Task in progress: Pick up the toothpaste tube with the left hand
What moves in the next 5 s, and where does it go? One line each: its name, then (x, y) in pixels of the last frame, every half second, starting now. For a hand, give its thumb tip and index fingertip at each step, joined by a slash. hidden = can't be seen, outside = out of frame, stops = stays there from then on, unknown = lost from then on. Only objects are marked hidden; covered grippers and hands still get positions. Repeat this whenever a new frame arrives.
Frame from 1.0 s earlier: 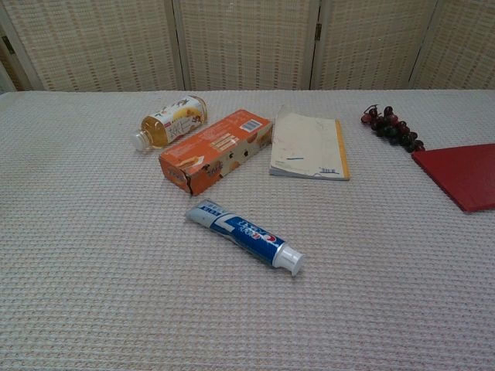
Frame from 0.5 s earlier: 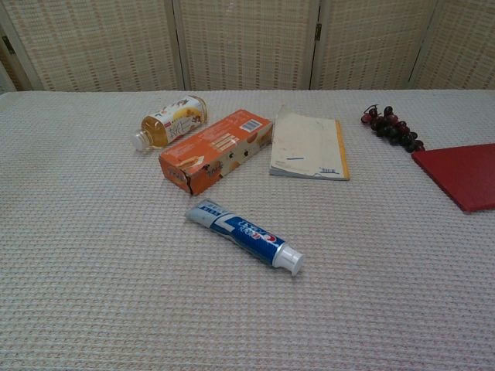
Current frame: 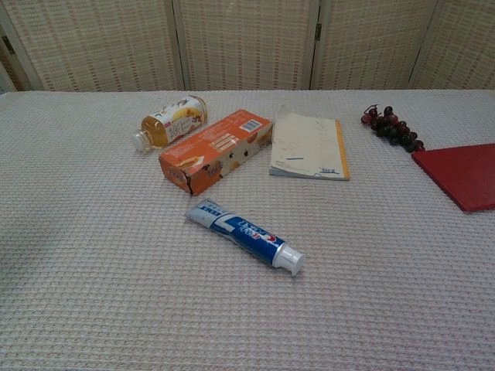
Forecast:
blue and white toothpaste tube: (244, 236) (244, 236) (244, 236) (244, 236) (244, 236) (240, 239) (231, 227) (221, 175) (220, 119) (236, 122) (242, 124)
left robot hand: outside (108, 206)/(156, 162) (173, 230)/(215, 194) (224, 243)/(256, 213) (227, 243)/(249, 222) (224, 247)/(241, 225) (219, 236)/(231, 213) (209, 187)/(217, 156) (207, 133)/(212, 99) (223, 137)/(228, 101) (229, 140)/(233, 103)
right robot hand: outside outside outside outside outside outside outside outside (368, 106)/(326, 4) (324, 101)/(282, 1) (307, 95)/(266, 0)

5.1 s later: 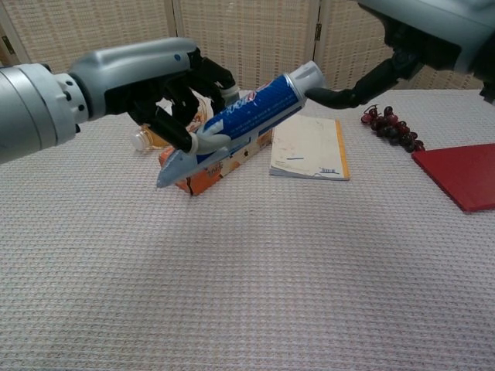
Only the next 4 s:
blue and white toothpaste tube: (241, 124) (239, 128) (235, 138) (232, 148) (231, 157) (212, 164) (189, 186) (191, 206) (191, 212)
left robot hand: (228, 141)/(233, 103) (227, 143)/(231, 105) (224, 154)/(230, 114) (220, 168)/(230, 127) (219, 177)/(230, 135) (200, 183)/(210, 145) (179, 200)/(190, 171) (156, 199)/(171, 172) (92, 161)/(113, 123)
right robot hand: (307, 94)/(267, 0) (315, 87)/(277, 0) (318, 80)/(285, 0) (306, 79)/(274, 0) (293, 89)/(258, 0) (333, 81)/(301, 0) (403, 60)/(377, 0) outside outside

